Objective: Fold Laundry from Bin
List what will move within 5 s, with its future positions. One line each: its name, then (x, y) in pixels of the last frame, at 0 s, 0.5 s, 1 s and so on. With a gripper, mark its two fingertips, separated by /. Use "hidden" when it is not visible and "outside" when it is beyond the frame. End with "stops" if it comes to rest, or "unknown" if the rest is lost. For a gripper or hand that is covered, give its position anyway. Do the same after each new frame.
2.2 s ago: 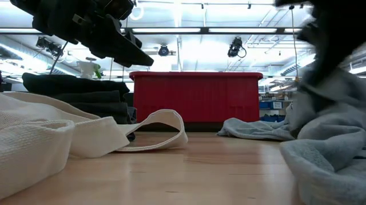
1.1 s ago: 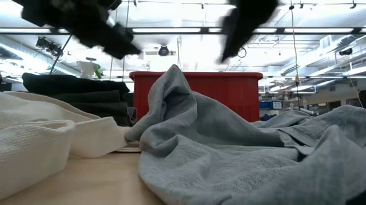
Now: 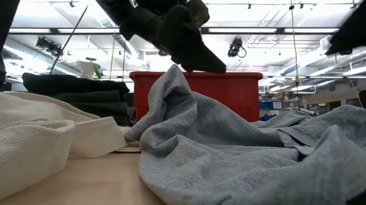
grey Reebok t-shirt: (252, 149) (252, 149) (252, 149) (252, 149) (252, 149) (252, 147) (247, 144) (232, 145) (220, 144) stops
robot's left gripper: (225, 71)/(225, 68) (227, 71)/(227, 68) (224, 75)/(225, 72) (266, 92)/(269, 89) (282, 110)/(287, 108) (288, 123)/(291, 123) (257, 44)/(257, 44) (155, 93)/(155, 93) (165, 80)/(165, 83) (193, 89)/(193, 93) (207, 123)/(205, 129)
robot's right gripper: (331, 47)/(326, 58) (315, 14)/(307, 29) (295, 3)/(296, 7) (293, 12)/(294, 14) outside outside outside outside outside outside outside/(300, 4)

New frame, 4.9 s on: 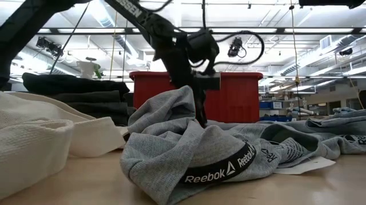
grey Reebok t-shirt: (220, 144) (220, 144) (220, 144) (220, 143) (222, 139) (212, 135) (205, 133) (205, 133) (205, 133) (208, 132) (217, 130)
robot's left gripper: (206, 121)/(205, 127) (210, 118)/(211, 124) (210, 121)/(210, 125) (212, 122)/(212, 123) (208, 69)/(208, 69) (167, 83)/(167, 84) (164, 82)/(167, 86) (183, 40)/(184, 40) (161, 50)/(158, 49) (152, 42)/(149, 40) (153, 48)/(150, 45)
robot's right gripper: outside/(299, 4) outside/(300, 3) outside/(299, 3) outside/(299, 3) outside/(299, 2) outside/(297, 6) (271, 41)/(272, 43) (247, 94)/(248, 91) (238, 115)/(239, 107) (243, 128)/(243, 126) (268, 91)/(268, 91)

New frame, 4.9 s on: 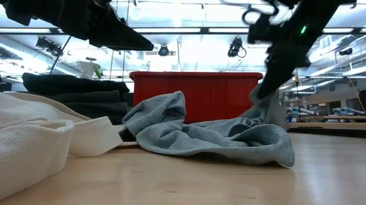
grey Reebok t-shirt: (213, 132) (231, 129) (236, 138) (243, 147) (243, 147) (243, 147) (243, 147) (234, 143) (220, 140) (197, 143) (174, 145)
robot's left gripper: (153, 48)/(151, 45) (151, 52)/(149, 49) (153, 48)/(150, 45) (153, 47)/(151, 44) (144, 40)/(132, 31) (131, 92)/(118, 88) (149, 135)/(142, 143) (142, 123)/(142, 124) (95, 42)/(94, 42) outside outside
robot's right gripper: (259, 99)/(259, 99) (317, 65)/(317, 65) outside outside outside outside outside outside outside outside (323, 73)/(307, 85)

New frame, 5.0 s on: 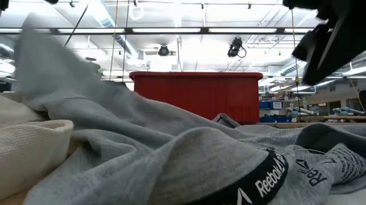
grey Reebok t-shirt: (174, 145) (183, 153) (183, 153) (180, 151) (194, 148) (193, 150) (197, 157) (243, 148) (220, 153) stops
robot's left gripper: outside (60, 26)/(36, 14) (60, 26)/(38, 15) (60, 26)/(38, 15) (60, 25)/(38, 13) (123, 77)/(107, 79) (142, 148)/(134, 159) (138, 148)/(129, 159) (135, 111)/(121, 114) (193, 88)/(193, 89) (228, 92)/(230, 92)
robot's right gripper: (323, 73)/(307, 85) (279, 126)/(267, 119) (252, 137)/(243, 131) (250, 142)/(249, 141) (279, 110)/(278, 110) (287, 110)/(286, 110) (353, 121)/(350, 121) outside outside (355, 66)/(355, 65) (291, 75)/(292, 75)

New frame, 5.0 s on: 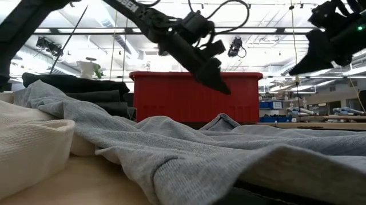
robot's left gripper: (228, 92)/(230, 92) (236, 97)/(238, 100) (230, 91)/(232, 94) (230, 93)/(231, 96) (215, 104)/(216, 107) (230, 99)/(231, 102) (226, 120)/(227, 124) (225, 117)/(225, 117) (221, 98)/(221, 98) (214, 103)/(215, 103) (214, 103)/(215, 103)
robot's right gripper: (291, 75)/(292, 75) (281, 56)/(281, 56) (265, 40)/(265, 40) (255, 46)/(256, 47) (247, 60)/(248, 60) (255, 75)/(255, 75) (270, 76)/(270, 76) (272, 76)/(272, 76) (271, 76)/(272, 76) (258, 92)/(258, 92) (254, 99)/(255, 98)

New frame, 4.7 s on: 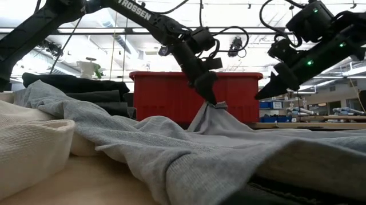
robot's left gripper: (215, 103)/(216, 103) (215, 103)/(217, 103) (232, 97)/(233, 105) (223, 108)/(224, 112) (214, 108)/(214, 114) (216, 106)/(217, 111) (217, 105)/(217, 106) (191, 79)/(191, 80) (156, 105)/(157, 105) (166, 97)/(168, 103) (153, 99)/(155, 104)
robot's right gripper: (255, 98)/(256, 98) (254, 99)/(255, 99) (253, 97)/(254, 97) (252, 96)/(253, 96) (252, 96)/(253, 96) (252, 96)/(253, 96) (252, 96)/(253, 96) (253, 96)/(253, 96) (252, 96)/(253, 96) (262, 99)/(262, 99) (282, 106)/(285, 104)

